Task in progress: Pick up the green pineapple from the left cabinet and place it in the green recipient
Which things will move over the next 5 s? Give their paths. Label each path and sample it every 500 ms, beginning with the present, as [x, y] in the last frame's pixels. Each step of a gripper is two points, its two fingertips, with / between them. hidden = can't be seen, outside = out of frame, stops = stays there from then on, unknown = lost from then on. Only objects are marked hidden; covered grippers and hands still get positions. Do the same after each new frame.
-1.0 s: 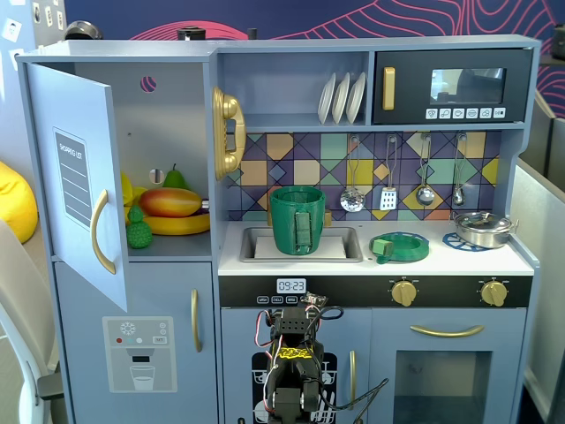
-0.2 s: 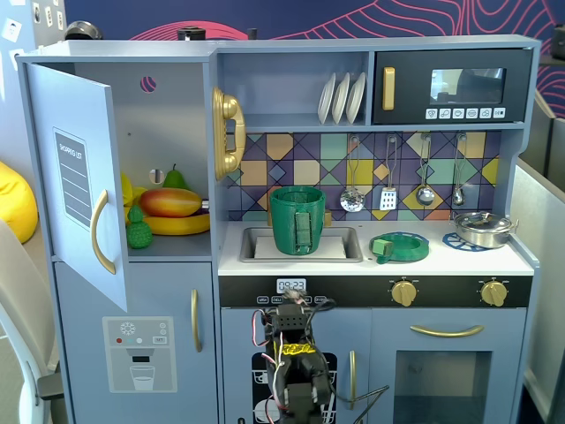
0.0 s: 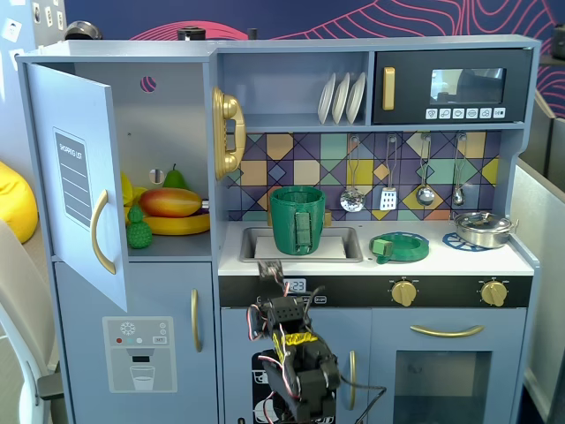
green toy pineapple: [139, 229] [139, 229] [139, 229] [139, 229] [139, 229] [139, 229] [139, 229] [139, 229] [138, 229] [142, 222] [170, 211]
gripper: [266, 325]/[266, 326] [206, 254]/[207, 256] [182, 237]/[183, 241] [167, 228]/[172, 247] [161, 225]/[165, 249] [163, 218]/[166, 242] [157, 213]/[160, 237] [148, 212]/[151, 236] [144, 213]/[147, 236] [142, 214]/[144, 222] [157, 196]/[161, 202]

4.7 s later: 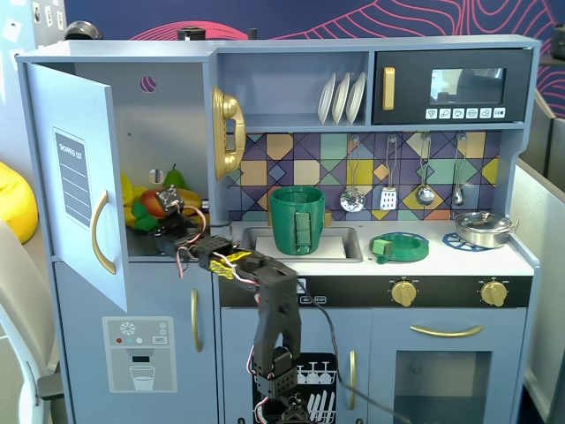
green toy pineapple: [145, 219] [187, 206] [238, 194] hidden hidden hidden hidden hidden hidden hidden hidden
gripper: [144, 209]/[146, 217] [177, 189]/[180, 195] [241, 182]/[244, 189] [286, 170]/[288, 178] [296, 164]/[297, 172] [294, 158]/[294, 178] [290, 174]/[291, 195] [294, 272]/[293, 295] [297, 350]/[293, 370] [292, 378]/[287, 394] [289, 381]/[284, 396]

